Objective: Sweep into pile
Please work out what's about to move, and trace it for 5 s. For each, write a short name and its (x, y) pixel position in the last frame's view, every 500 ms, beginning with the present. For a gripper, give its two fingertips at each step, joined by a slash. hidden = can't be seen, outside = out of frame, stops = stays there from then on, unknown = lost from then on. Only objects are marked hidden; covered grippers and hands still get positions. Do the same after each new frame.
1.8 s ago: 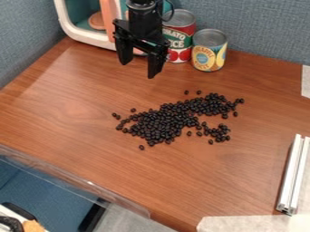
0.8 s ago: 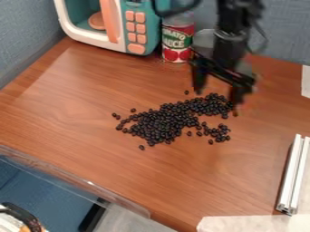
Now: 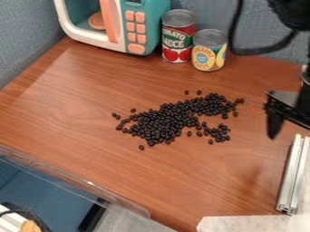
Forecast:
silver aluminium bar: (294, 173) (294, 173) (294, 173) (299, 175) (302, 169) (299, 139) (286, 120) (270, 109) (251, 104) (231, 100) (202, 97)
black beans: (177, 119) (177, 119) (177, 119) (177, 119) (177, 119) (177, 119) (177, 119) (177, 119) (176, 119) (175, 119) (169, 119)
black robot gripper: (272, 139)/(308, 160) (275, 157)/(308, 178) (279, 175)/(308, 194) (286, 177)/(308, 189) (289, 171)/(308, 182) (287, 143)/(307, 151) (274, 125)/(294, 130) (259, 114)/(279, 117) (240, 110)/(260, 111) (222, 105)/(241, 106) (193, 103)/(212, 103)

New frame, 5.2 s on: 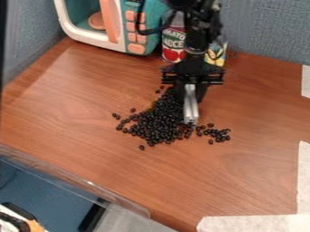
silver aluminium bar: (190, 96) (167, 93) (145, 92) (163, 82) (182, 72) (226, 104) (244, 133) (242, 143) (213, 134) (185, 124) (161, 115)
black beans: (167, 120) (155, 120) (146, 118) (146, 118) (145, 118) (145, 118) (145, 118) (145, 118) (144, 117) (139, 116) (132, 115)
black robot gripper: (180, 102)/(200, 102) (157, 99)/(176, 99) (136, 99)/(155, 99) (154, 89)/(173, 89) (172, 78)/(191, 79) (215, 109)/(236, 113) (233, 137)/(254, 144) (232, 147)/(252, 154) (203, 138)/(222, 144) (175, 128)/(193, 133) (151, 118)/(168, 123)

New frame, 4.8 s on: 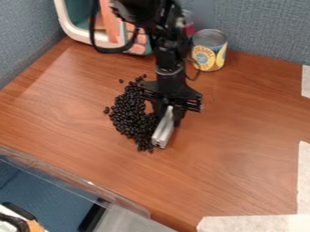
silver aluminium bar: (170, 119) (149, 111) (135, 109) (126, 104) (139, 93) (163, 115) (181, 142) (171, 145) (138, 139) (130, 128) (123, 117)
black beans: (136, 115) (126, 115) (117, 114) (109, 113) (109, 113) (109, 112) (109, 112) (109, 112) (108, 110) (104, 108) (101, 106)
black robot gripper: (159, 122)/(177, 126) (139, 115)/(157, 119) (125, 112)/(143, 116) (116, 108)/(134, 111) (129, 96)/(148, 100) (152, 116)/(170, 123) (169, 143)/(185, 152) (158, 146)/(172, 155) (126, 140)/(139, 150) (119, 129)/(131, 138) (112, 118)/(124, 127)

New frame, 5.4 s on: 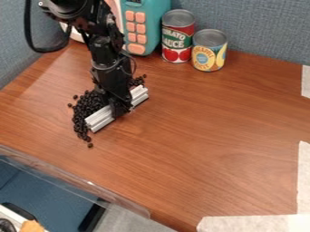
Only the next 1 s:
silver aluminium bar: (118, 108) (139, 117) (161, 126)
black robot gripper: (107, 109)/(118, 118) (128, 119)/(140, 127) (148, 128)/(163, 137)

